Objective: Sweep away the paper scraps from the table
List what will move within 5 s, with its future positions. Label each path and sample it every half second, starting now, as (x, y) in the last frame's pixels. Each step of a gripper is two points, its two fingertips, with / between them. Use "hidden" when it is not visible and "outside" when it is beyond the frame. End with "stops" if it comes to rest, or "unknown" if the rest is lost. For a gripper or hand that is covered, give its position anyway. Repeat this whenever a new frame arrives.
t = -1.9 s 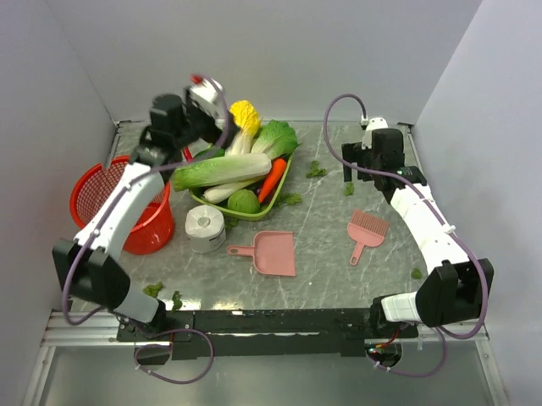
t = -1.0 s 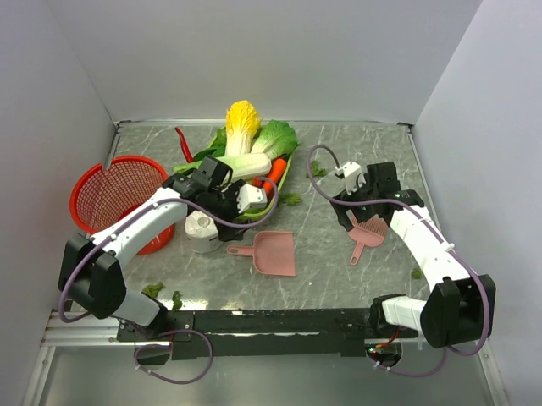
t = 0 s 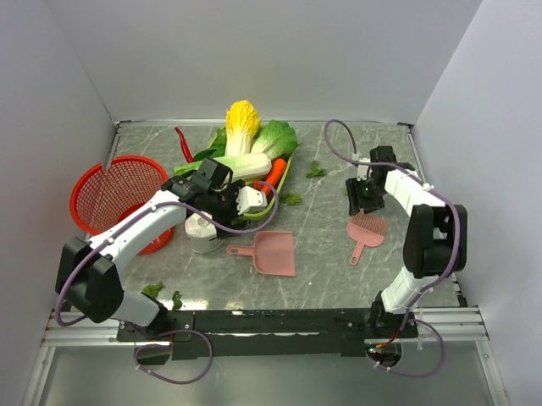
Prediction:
pink hand brush: (366, 234) (365, 234) (358, 233) (347, 231) (340, 230) (338, 230) (330, 191) (311, 162) (283, 169) (266, 170) (277, 147)
robot's left gripper: (236, 209)/(239, 235) (233, 210)/(237, 235) (232, 208)/(237, 233) (231, 188)/(237, 217) (232, 187)/(238, 216) (232, 186)/(238, 215) (256, 174)/(261, 205) (273, 152)/(273, 184) (276, 163)/(269, 181) (267, 179)/(266, 180) (271, 137)/(271, 138)
robot's right gripper: (350, 214)/(364, 212) (346, 216)/(358, 216) (330, 215)/(330, 215) (330, 206)/(346, 198) (354, 259)/(366, 250) (356, 252)/(362, 248) (346, 217)/(349, 215) (319, 189)/(322, 187) (291, 196)/(294, 194) (287, 195)/(293, 186) (314, 155)/(323, 139)

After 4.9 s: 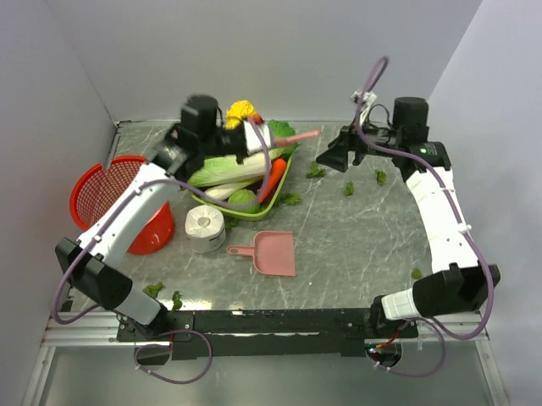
pink hand brush: (279, 142) (270, 164) (269, 167) (268, 169) (292, 170) (370, 188) (412, 247) (388, 236) (393, 193) hidden (383, 178)
tiny green paper scrap: (416, 273) (416, 273) hidden hidden hidden (416, 273) (415, 274) (369, 251) (348, 241) stops
robot's left gripper: (275, 143)/(276, 145) (272, 157)/(272, 158) (270, 160)/(269, 161) (269, 163)/(269, 164) (269, 150)/(271, 168) (254, 144)/(266, 172) (265, 168)/(271, 197) (263, 171)/(269, 200) (261, 174)/(266, 203) (253, 177)/(257, 208) (245, 180)/(249, 211)
robot's right gripper: (315, 159)/(326, 146) (304, 160)/(310, 140) (291, 164)/(292, 149) (287, 164)/(288, 154) (289, 155)/(289, 154) (378, 175)/(379, 175) (425, 242)/(426, 242) (392, 227)/(392, 227) (399, 198)/(400, 198) (392, 150)/(393, 150) (376, 168)/(377, 168)

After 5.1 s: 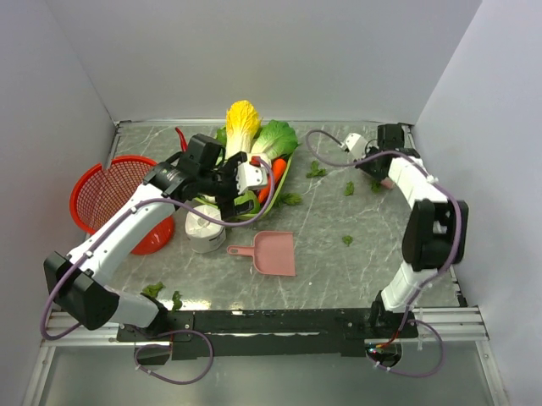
pink hand brush: (383, 178) (358, 174) hidden hidden (346, 197) (338, 190) (352, 196) (366, 201) (383, 202) (388, 205) (364, 214)
pink dustpan: (268, 253) (268, 253) (268, 253) (268, 253) (268, 253) (268, 253) (268, 253) (268, 253) (271, 249) (278, 243) (288, 239)
small green paper scrap: (349, 189) (336, 198) (335, 207) (334, 214) (334, 215) (336, 216) (342, 220) (348, 224) (350, 225) (344, 227) (325, 234)
small green paper scrap: (376, 185) (359, 227) (359, 228) (359, 228) (359, 228) (360, 228) (362, 229) (364, 230) (365, 230) (358, 232) (336, 237)
tiny green paper scrap: (347, 240) (347, 240) (347, 240) (347, 240) (347, 240) (347, 240) (347, 240) (347, 240) (347, 240) (343, 241) (330, 245)
robot's left gripper: (245, 181)/(249, 212) (246, 190)/(248, 220) (242, 214)/(236, 242) (242, 222)/(236, 248) (238, 239)/(233, 262) (240, 236)/(238, 257) (241, 239)/(239, 260) (241, 246)/(239, 261) (242, 250)/(241, 257) (257, 225)/(256, 232) (269, 221)/(269, 228)
robot's right gripper: (373, 173)/(373, 172) (362, 172)/(362, 172) (349, 185)/(349, 185) (358, 201)/(358, 200) (357, 195)/(358, 194) (336, 186)/(337, 186) (361, 206)/(361, 206) (371, 197)/(372, 198) (386, 196)/(387, 196) (405, 194)/(405, 193) (392, 203)/(393, 203)

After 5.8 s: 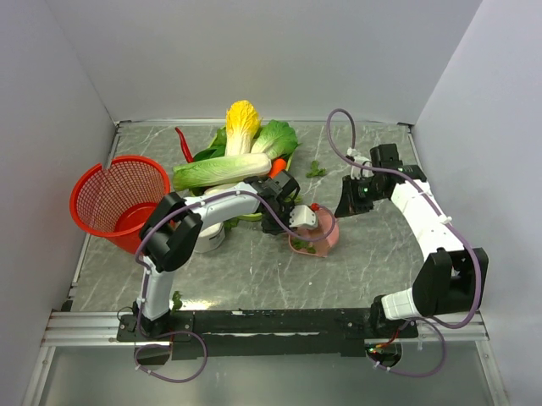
pink hand brush: (328, 228) (339, 192) (334, 151) (326, 159) (342, 179) (348, 199) (339, 217) (309, 222) (321, 201) (346, 197) (357, 196)
pink dustpan: (304, 233) (301, 231) (284, 240) (279, 241) (278, 240) (276, 240) (274, 241) (282, 243) (285, 238) (285, 238) (282, 230)
large green paper scrap: (316, 171) (316, 171) (316, 171) (314, 172) (322, 207) (327, 230) (324, 230) (289, 243) (291, 234) (292, 232) (287, 224)
small green paper scrap: (297, 244) (295, 239) (278, 248) (272, 249) (271, 248) (270, 249) (268, 250) (274, 250) (276, 246) (276, 247) (275, 240)
small green paper scrap: (303, 244) (302, 241) (287, 250) (281, 250) (279, 248) (278, 249) (277, 250) (282, 252) (284, 246) (285, 247) (282, 240)
tiny green paper scrap: (311, 250) (312, 243) (298, 253) (294, 251) (293, 248) (292, 247) (290, 249) (293, 256) (295, 250) (295, 249) (293, 240)
robot's left gripper: (277, 228)/(277, 235) (273, 229)/(273, 235) (256, 237)/(256, 243) (251, 236)/(251, 243) (249, 236)/(249, 242) (247, 235)/(247, 242) (248, 237)/(247, 243) (255, 239)/(255, 245) (257, 238)/(257, 244) (259, 236)/(258, 245) (261, 240)/(260, 246)
robot's right gripper: (337, 215)/(337, 215) (352, 181)/(352, 181) (343, 142)/(344, 142) (333, 148)/(334, 148) (350, 192)/(351, 192) (376, 196)/(377, 196) (343, 208)/(343, 208) (317, 209)/(317, 209) (331, 190)/(332, 190) (364, 186)/(365, 186) (367, 189)/(367, 189)

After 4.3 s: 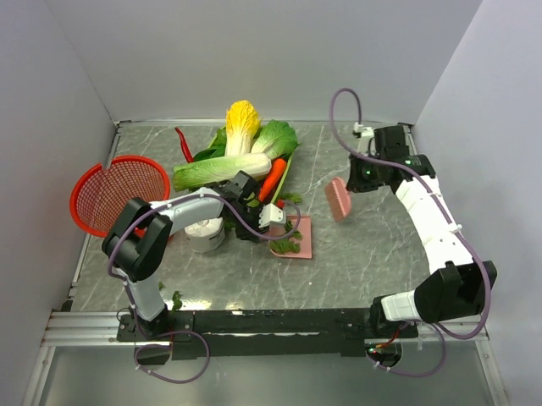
pink hand brush: (340, 197) (357, 196) (357, 196) (357, 196) (356, 196) (349, 196) (346, 196) (343, 198) (339, 199) stops
pink dustpan: (285, 237) (285, 240) (279, 213) (273, 185) (267, 158) (215, 139) (155, 136) (108, 142) (95, 156) (94, 174) (91, 185)
large green paper scrap: (292, 232) (290, 233) (281, 207) (271, 180) (260, 153) (201, 139) (143, 136) (96, 145) (85, 159) (89, 180) (92, 194)
small green paper scrap: (276, 245) (277, 249) (271, 224) (264, 199) (257, 174) (209, 155) (150, 149) (102, 153) (92, 168) (91, 186) (90, 197)
small green paper scrap: (285, 245) (285, 249) (279, 224) (273, 198) (267, 172) (218, 153) (160, 149) (113, 154) (100, 168) (100, 183) (98, 195)
tiny green paper scrap: (295, 248) (295, 250) (290, 222) (284, 194) (279, 166) (228, 145) (171, 141) (123, 145) (110, 159) (110, 176) (109, 189)
robot's left gripper: (258, 235)/(258, 242) (261, 238)/(260, 246) (265, 238)/(264, 245) (275, 201)/(275, 208) (240, 174)/(242, 181) (190, 163)/(195, 168) (136, 161)/(143, 165) (78, 168)/(87, 171) (61, 181)/(70, 185) (60, 196)/(70, 201) (51, 201)/(59, 207)
robot's right gripper: (349, 187)/(349, 187) (368, 186)/(368, 186) (368, 192)/(369, 192) (370, 188)/(370, 188) (367, 185)/(368, 185) (360, 185)/(360, 185) (357, 183)/(357, 183) (354, 185)/(354, 185) (349, 186)/(350, 186) stops

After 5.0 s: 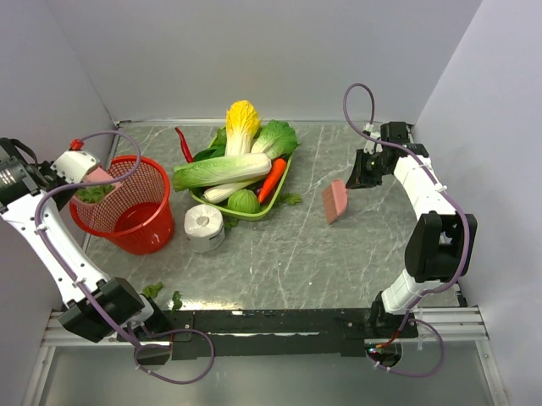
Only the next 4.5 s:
pink hand brush: (337, 200) (337, 200) (338, 195) (325, 194) (311, 194) (255, 223) (202, 254) (161, 257) (144, 262) (161, 274)
pink dustpan: (91, 185) (95, 186) (92, 181) (98, 147) (106, 111) (97, 108) (85, 103) (93, 106) (108, 120) (120, 128)
large green paper scrap: (86, 193) (145, 209) (151, 212) (151, 212) (151, 212) (151, 212) (151, 212) hidden hidden (151, 212)
small green paper scrap: (88, 196) (108, 205) hidden hidden hidden hidden hidden hidden hidden hidden
small green paper scrap: (97, 195) (115, 204) hidden hidden hidden hidden hidden hidden hidden hidden
tiny green paper scrap: (108, 189) (123, 193) hidden hidden hidden hidden hidden hidden hidden hidden
robot's left gripper: (52, 200)/(60, 206) (58, 193)/(61, 202) (51, 185)/(51, 194) (50, 165)/(55, 175) (86, 143)/(97, 147) (104, 157)/(114, 156) (95, 147)/(107, 147) (94, 150)/(107, 150) (109, 164)/(121, 166) (117, 173)/(128, 176)
robot's right gripper: (347, 186)/(348, 186) (348, 186)/(349, 186) (349, 183)/(350, 183) (351, 182)/(351, 182) (324, 181)/(325, 181) (270, 210)/(270, 209) (208, 243)/(208, 242) (161, 247)/(161, 246) (145, 250)/(145, 250) (165, 268)/(165, 267)

